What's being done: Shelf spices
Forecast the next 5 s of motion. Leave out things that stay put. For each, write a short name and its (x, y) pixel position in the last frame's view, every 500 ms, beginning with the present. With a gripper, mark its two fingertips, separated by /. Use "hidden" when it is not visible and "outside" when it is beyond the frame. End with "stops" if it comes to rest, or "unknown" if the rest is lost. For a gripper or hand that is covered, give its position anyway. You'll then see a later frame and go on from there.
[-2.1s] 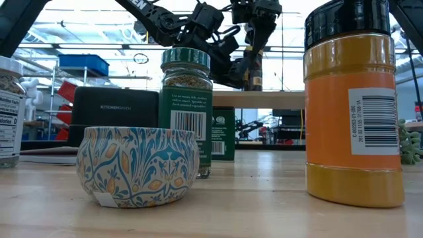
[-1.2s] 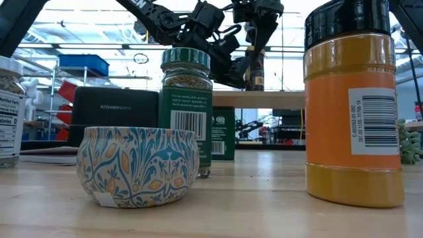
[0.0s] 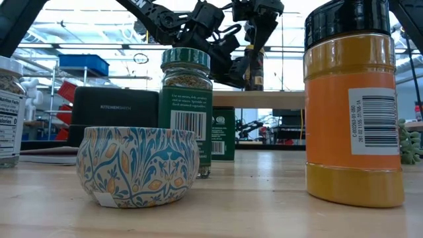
robot's left gripper: (242, 86)/(246, 86) (242, 86)/(247, 86) (243, 85)/(247, 86) (243, 85)/(247, 86) (244, 86)/(248, 86) (244, 85)/(249, 86) (245, 85)/(249, 85) (245, 86)/(249, 86) (245, 87)/(249, 87) (244, 87)/(248, 88) (239, 61)/(243, 62)
robot's right gripper: (256, 52)/(252, 58) (256, 52)/(252, 58) (256, 53)/(252, 59) (256, 53)/(252, 58) (256, 52)/(252, 58) (256, 53)/(251, 58) (255, 53)/(251, 58) (255, 53)/(250, 58) (252, 45)/(248, 50) (253, 46)/(249, 50) (253, 31)/(251, 34)

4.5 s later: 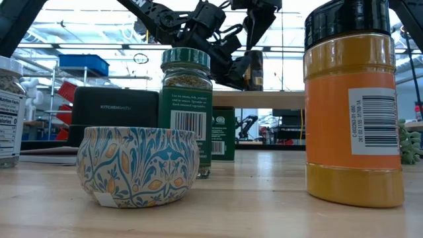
yellow lid: hidden hidden hidden hidden hidden (242, 154) (242, 154) (242, 154) (242, 154) (240, 132) (236, 95)
robot's left gripper: (244, 87)/(248, 88) (239, 61)/(243, 62) (213, 56)/(216, 59) (194, 33)/(197, 35) (193, 68)/(195, 70) (198, 86)/(201, 87) (200, 84)/(203, 85) stops
robot's right gripper: (253, 46)/(249, 50) (253, 31)/(251, 34) (256, 5)/(254, 11) outside/(260, 4) outside (262, 77)/(252, 86) (247, 122)/(238, 125) (257, 82)/(246, 89) (257, 130)/(242, 130) (254, 155)/(247, 153) (252, 145)/(252, 145)

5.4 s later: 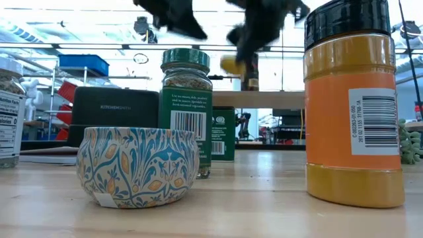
robot's left gripper: (204, 36)/(207, 35) outside outside outside outside outside outside outside outside outside outside
robot's right gripper: (236, 57)/(236, 57) outside outside outside outside outside outside outside outside (253, 15)/(254, 20) (262, 39)/(264, 43)

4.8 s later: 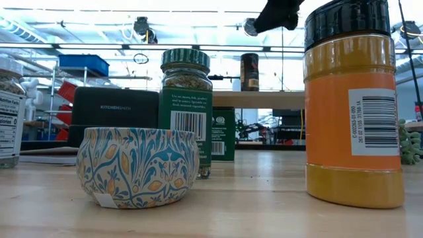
dark spice jar: (249, 72) (249, 72) (245, 72) (239, 71) (235, 71) (235, 71) (226, 72) (220, 73) stops
yellow lid: hidden (233, 27) (227, 31) (216, 36) (211, 40) (211, 40) (210, 40) (211, 47) (211, 41) (213, 34) (210, 38)
robot's left gripper: outside (237, 25)/(238, 23) (228, 37)/(227, 31) (220, 44)/(218, 38) (215, 48)/(213, 42) (215, 47)/(213, 41) (214, 48)/(211, 42) (215, 56)/(212, 51) (214, 47)/(212, 43) (217, 41)/(217, 36) (213, 46)/(212, 41)
robot's right gripper: (255, 28)/(256, 32) (271, 56)/(273, 58) (262, 84)/(266, 86) (244, 85)/(248, 88) (252, 84)/(256, 86) (251, 74)/(251, 77) (232, 75)/(232, 78) (222, 76)/(222, 78) stops

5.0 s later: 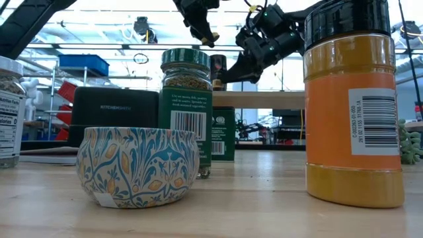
yellow lid: (210, 38) (210, 38) (208, 39) (206, 41) (204, 41) (202, 41) (201, 41) (203, 40) (204, 39) (205, 37) (207, 30)
robot's left gripper: (213, 46)/(212, 41) (213, 47)/(212, 41) (212, 47)/(211, 42) (210, 49)/(209, 43) (204, 51)/(203, 45) (200, 52)/(199, 46) (203, 51)/(202, 45) (207, 47)/(205, 40) (208, 48)/(206, 42) (209, 46)/(206, 38) (212, 40)/(207, 30)
robot's right gripper: (220, 78)/(221, 79) (223, 85)/(222, 86) (237, 88)/(238, 90) (223, 88)/(224, 89) (213, 89)/(214, 91) (211, 85)/(212, 87) (219, 85)/(220, 86) (235, 54)/(235, 54) (231, 51)/(231, 50) (223, 34)/(223, 28) (220, 29)/(220, 22)

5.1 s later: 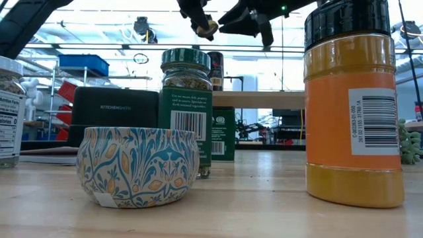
yellow lid: (208, 29) (208, 23) (211, 13) (213, 13) (215, 13) (219, 14) (226, 17) (235, 32) (246, 54) (250, 70) (258, 81)
robot's left gripper: (212, 38)/(207, 28) (213, 34)/(207, 23) (218, 26)/(210, 12) (222, 22)/(215, 7) (224, 22)/(217, 8) (227, 24)/(221, 12) (230, 24)/(225, 11) (231, 24)/(225, 7) (212, 6)/outside outside outside
robot's right gripper: (220, 28)/(219, 22) (221, 20)/(220, 12) (218, 15)/(218, 7) (217, 4)/(217, 3) (220, 9)/(220, 9) (227, 13)/(227, 13) (231, 13)/(231, 13) (234, 14)/(234, 14) (249, 49)/(249, 49) (254, 65)/(254, 65) (262, 76)/(262, 75)

